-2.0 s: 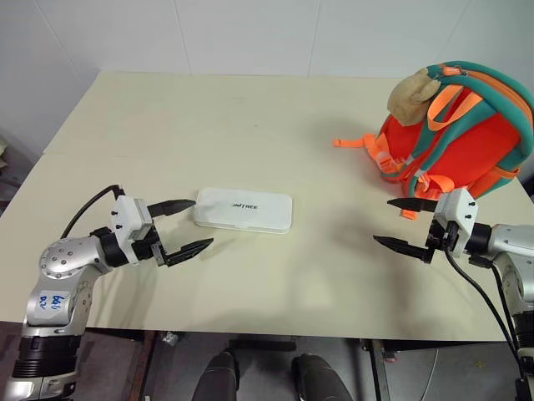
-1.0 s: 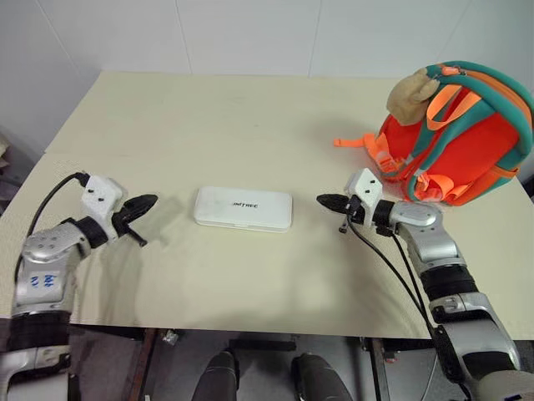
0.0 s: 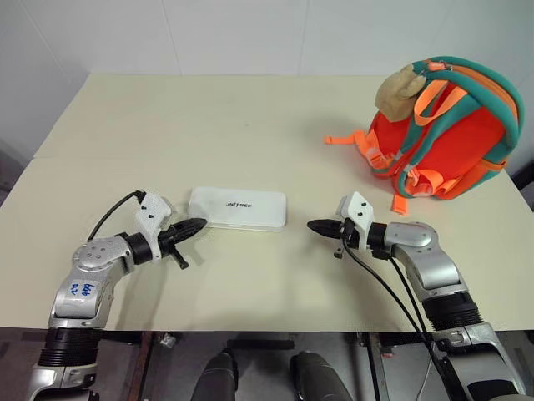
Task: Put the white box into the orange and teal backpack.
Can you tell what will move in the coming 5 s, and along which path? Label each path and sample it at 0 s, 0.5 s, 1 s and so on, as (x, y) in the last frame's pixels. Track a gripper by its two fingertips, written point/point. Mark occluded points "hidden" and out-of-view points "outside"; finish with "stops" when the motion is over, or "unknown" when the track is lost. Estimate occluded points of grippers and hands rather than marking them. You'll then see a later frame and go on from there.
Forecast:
white box: (238, 209) (243, 209) (249, 216) (261, 232) (275, 238) (276, 244) (279, 243) (279, 243) (279, 239) (276, 242) (279, 253)
orange and teal backpack: (445, 129) (448, 129) (450, 130) (453, 132) stops
tan plush zipper charm: (399, 93) (402, 94) (405, 95) (408, 96) (408, 96) (408, 96) (414, 94) stops
left gripper: (206, 220)/(207, 222) (198, 211)/(199, 214) (202, 216)/(202, 220) (211, 232)/(212, 236) (227, 246)/(229, 250) (202, 243)/(211, 256) (234, 238)/(241, 237) (237, 246)/(246, 245) (249, 237)/(259, 235) (251, 245)/(260, 245) (250, 255)/(258, 255)
right gripper: (308, 223)/(307, 225) (297, 214)/(296, 216) (300, 219)/(299, 222) (315, 236)/(314, 239) (338, 243)/(337, 245) (352, 224)/(341, 242) (338, 236)/(332, 240) (325, 246)/(316, 251) (330, 241)/(311, 256) (327, 242)/(312, 261) (354, 241)/(339, 259)

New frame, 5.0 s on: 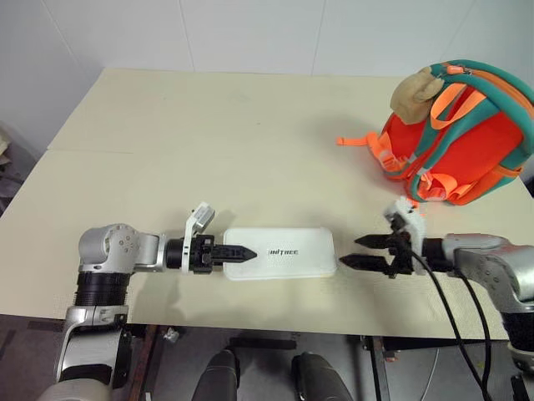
white box: (279, 253) (271, 243) (266, 240) (234, 221) (216, 211) (219, 157) (273, 148) (281, 126) (285, 114) (305, 129) (297, 125)
orange and teal backpack: (457, 132) (455, 132) (446, 128) (416, 126) (380, 180) (394, 185) (391, 185) (397, 184) (397, 192) (395, 195) (397, 187)
tan plush zipper charm: (416, 96) (411, 95) (400, 87) (356, 101) (349, 163) (377, 183) (365, 180) (365, 172) (368, 185) (366, 190) (364, 181)
left gripper: (250, 255)/(258, 255) (244, 249)/(251, 247) (241, 246)/(248, 245) (213, 231)/(219, 228) (196, 224)/(200, 221) (187, 185)/(194, 184) (234, 175)/(241, 174) (243, 154)/(250, 152) (244, 144)/(252, 142) (257, 159)/(265, 158) (257, 155)/(265, 155)
right gripper: (354, 241)/(339, 259) (455, 152)/(418, 166) (411, 136)/(385, 134) (355, 155)/(341, 145) (384, 217)/(372, 221) (400, 221)/(391, 223) (392, 221)/(381, 224) (394, 224)/(384, 227) (394, 230)/(383, 234) stops

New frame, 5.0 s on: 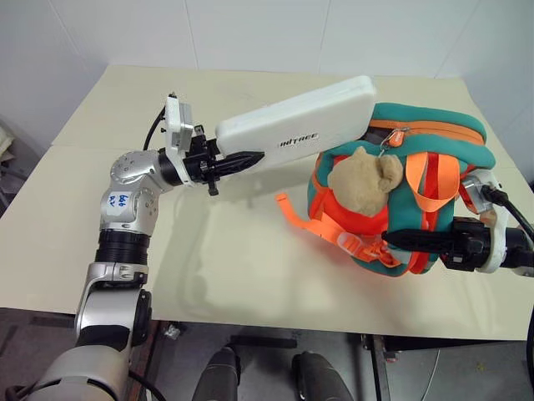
white box: (297, 125) (296, 156) (355, 171) (384, 179) hidden hidden hidden hidden hidden hidden hidden
orange and teal backpack: (397, 187) (401, 192) (403, 196) (402, 198) (397, 195) (392, 195) (390, 193) (385, 191) (383, 198) (385, 196) (387, 193)
tan plush zipper charm: (364, 181) (371, 186) (367, 193) (364, 195) (363, 193) (361, 195) (356, 185) (283, 135) (281, 187) (279, 178) (275, 160)
left gripper: (257, 155)/(265, 155) (255, 150)/(263, 170) (327, 163)/(330, 185) (355, 171)/(355, 195) (288, 143)/(286, 180) (354, 165)/(350, 217) (347, 169)/(348, 197) (274, 122)/(279, 140) (276, 176)/(281, 190) (275, 168)/(279, 180) (269, 152)/(274, 164)
right gripper: (392, 232)/(381, 236) (392, 232)/(381, 236) (386, 234)/(375, 239) (381, 236)/(370, 241) (381, 234)/(370, 238) (378, 232)/(367, 236) (377, 231)/(366, 235) (374, 233)/(363, 237) (373, 238)/(362, 242) (370, 237)/(360, 241) (367, 235)/(356, 239)

